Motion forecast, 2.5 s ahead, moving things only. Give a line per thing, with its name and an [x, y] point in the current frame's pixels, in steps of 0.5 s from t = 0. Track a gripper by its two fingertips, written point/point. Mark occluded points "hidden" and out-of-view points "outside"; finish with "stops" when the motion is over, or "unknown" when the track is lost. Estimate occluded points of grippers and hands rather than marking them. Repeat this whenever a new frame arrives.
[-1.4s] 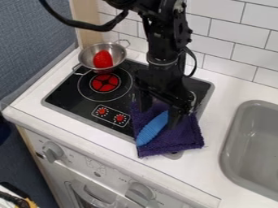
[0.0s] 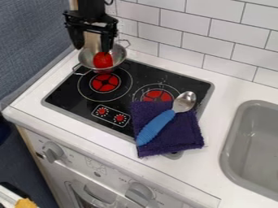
red toy strawberry: [103, 60] [102, 60] [102, 58] [116, 33] [169, 59] [192, 88]
black robot gripper: [79, 48]/[106, 53] [85, 57]/[111, 60] [90, 59]/[114, 62] [103, 33]/[127, 38] [156, 58]/[179, 66] [179, 84]/[204, 95]

